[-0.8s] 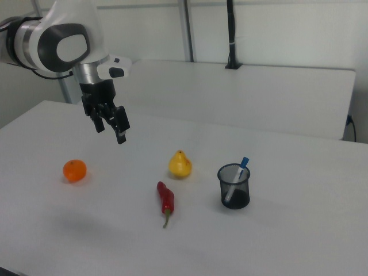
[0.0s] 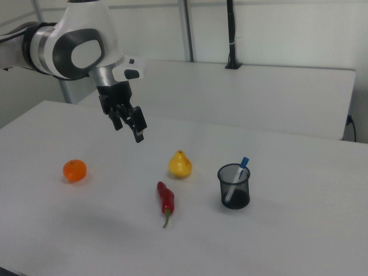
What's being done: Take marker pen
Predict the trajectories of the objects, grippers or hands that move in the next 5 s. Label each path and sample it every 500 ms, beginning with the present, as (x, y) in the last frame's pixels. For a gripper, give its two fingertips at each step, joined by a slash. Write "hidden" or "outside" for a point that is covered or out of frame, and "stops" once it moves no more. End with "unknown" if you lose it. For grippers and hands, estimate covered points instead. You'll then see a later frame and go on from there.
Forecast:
blue and white marker pen: (237, 179) (237, 179) (237, 179) (237, 179) (237, 179) (237, 180) (237, 180) (237, 168) (237, 152) (229, 139) (187, 141)
gripper: (142, 142)/(122, 132) (195, 139)/(175, 127) (240, 148)/(220, 135) (264, 159)/(244, 146) (262, 164)/(243, 151) (255, 161)/(247, 156) (254, 160)/(249, 157) (256, 161)/(252, 159) (259, 139)/(255, 137) (248, 114)/(245, 112) (207, 122)/(203, 120)

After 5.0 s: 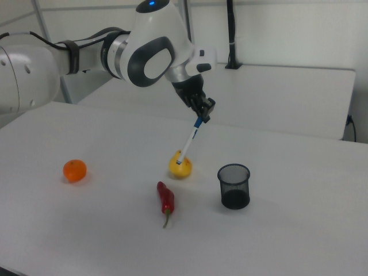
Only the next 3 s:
blue and white marker pen: (189, 140) (151, 152) (133, 168) (119, 185) (116, 191) (116, 193) (117, 195)
gripper: (209, 121)/(206, 119) (168, 136)/(165, 135) (139, 160)/(135, 159) (132, 176)/(128, 175) (136, 177)/(124, 174) (151, 158)/(130, 153) (145, 132)/(122, 125)

